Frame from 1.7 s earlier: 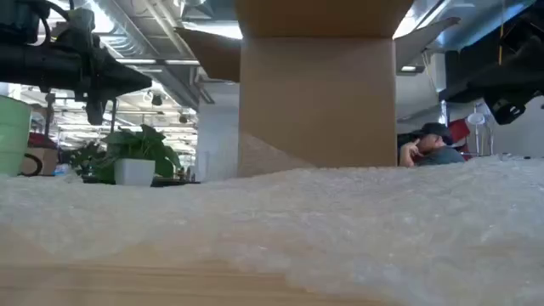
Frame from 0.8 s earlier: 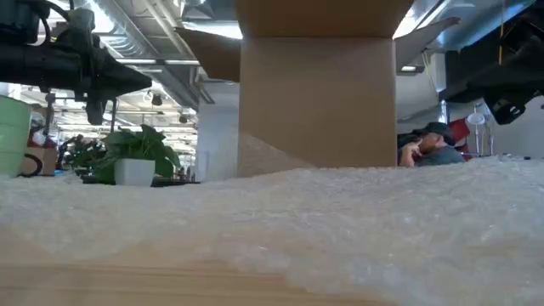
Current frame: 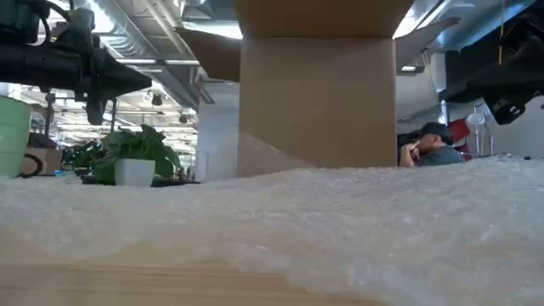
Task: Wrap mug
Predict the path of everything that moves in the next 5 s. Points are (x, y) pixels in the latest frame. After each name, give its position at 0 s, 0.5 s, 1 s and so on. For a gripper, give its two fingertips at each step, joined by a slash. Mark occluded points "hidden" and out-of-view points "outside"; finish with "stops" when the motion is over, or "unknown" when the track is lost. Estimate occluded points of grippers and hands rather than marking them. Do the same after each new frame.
left gripper: (151, 80)/(150, 84) (151, 80)/(150, 84) (151, 80)/(150, 84) (151, 80)/(150, 84) (151, 80)/(150, 84) (151, 80)/(150, 84) (151, 80)/(150, 84) (151, 80)/(150, 84) (151, 80)/(150, 84) (149, 76)/(148, 81) (145, 67)/(143, 72)

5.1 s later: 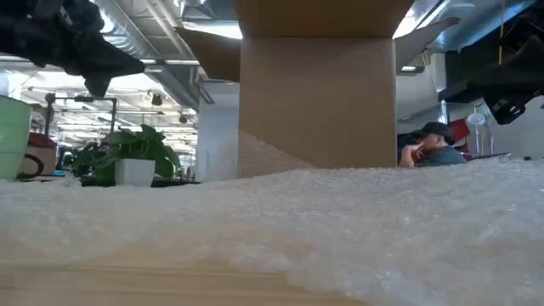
green and white mug: (5, 139) (5, 139) (5, 139) (5, 139) (5, 139) (5, 139) (5, 139) (2, 139) (4, 122) (30, 111) (110, 104)
left gripper: (144, 65)/(142, 70) (132, 49)/(127, 52) (54, 73)/(49, 70) (28, 72)/(29, 68) (10, 78)/(16, 74) (6, 97)/(12, 92) (2, 115)/(9, 111) (0, 120)/(5, 117) (1, 95)/(8, 92) (29, 78)/(36, 76) (113, 72)/(119, 70)

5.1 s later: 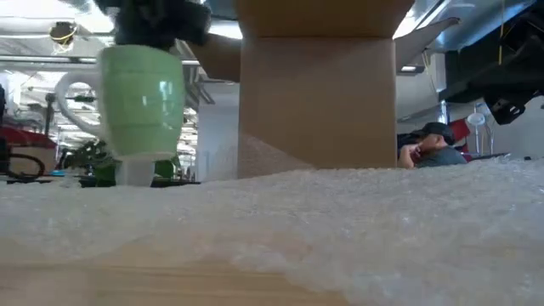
green and white mug: (134, 102) (174, 81) (205, 59) (243, 55) (297, 99) (291, 112) (285, 126) (279, 139) stops
left gripper: (139, 71)/(144, 69) (167, 54)/(172, 53) outside outside (265, 70)/(273, 67) (262, 82)/(270, 79) (258, 93)/(267, 90) (254, 101)/(262, 98) (238, 67)/(243, 61) (207, 90)/(212, 80) (176, 113)/(182, 100)
right gripper: (439, 95)/(444, 99) (452, 95)/(457, 99) (480, 94)/(485, 98) (501, 89)/(507, 94) (505, 76)/(512, 81) (512, 91)/(519, 95) (520, 105)/(526, 110) (526, 119)/(533, 124) (528, 125)/(535, 129) outside outside

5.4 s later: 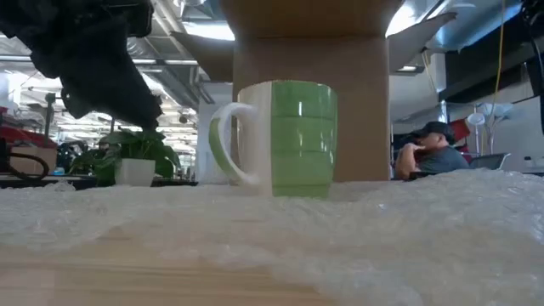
bubble wrap sheet: (321, 227) (321, 227) (321, 227) (321, 228) (326, 225) (348, 204) (348, 186) (343, 171) (313, 160) (287, 157) (277, 161)
left gripper: (153, 129)/(160, 114) (139, 118)/(144, 98) (125, 107)/(128, 83) (120, 89)/(119, 61) (123, 82)/(121, 53) (126, 63)/(122, 34) outside outside outside outside outside
right gripper: outside outside outside outside outside outside outside (310, 25)/(318, 29) (280, 37)/(288, 41) (249, 42)/(256, 46) (231, 38)/(239, 42)

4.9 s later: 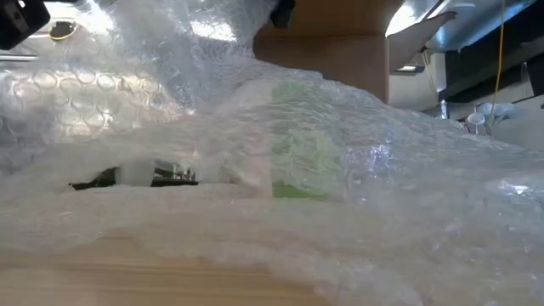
bubble wrap sheet: (276, 162) (282, 159) (288, 156) (296, 156) (311, 168) (327, 180) (337, 186) (340, 183) (344, 180) (355, 157) (354, 158)
left gripper: outside outside outside outside outside outside (275, 64)/(271, 46) (273, 69)/(267, 51) (271, 75)/(264, 55) (231, 31)/(223, 22) (188, 91)/(195, 66)
right gripper: (230, 37)/(237, 41) (237, 43)/(245, 46) (245, 48)/(254, 52) (253, 55)/(263, 58) (265, 66)/(275, 68) (277, 77)/(287, 79) (287, 77)/(296, 79) (292, 62)/(301, 64) (297, 47)/(307, 49) (285, 85)/(295, 87) (278, 98)/(290, 98)

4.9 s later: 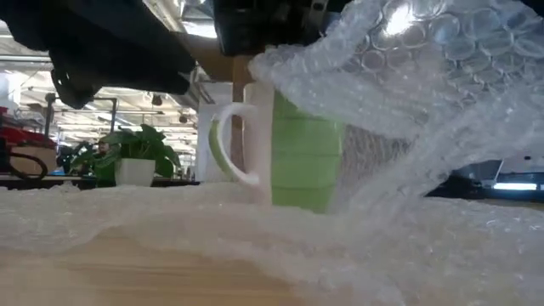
left gripper: (187, 90)/(195, 65) (190, 95)/(198, 74) (170, 102)/(176, 82) (132, 105)/(135, 84) (120, 98)/(121, 82) (126, 98)/(130, 88) (119, 103)/(122, 94) (136, 121)/(138, 116) (139, 157)/(140, 141) (132, 172)/(134, 164) (82, 178)/(85, 171)
right gripper: (280, 104)/(292, 104) (275, 68)/(289, 67) (274, 37)/(291, 32) (263, 14)/(285, 3) outside outside outside outside outside outside outside

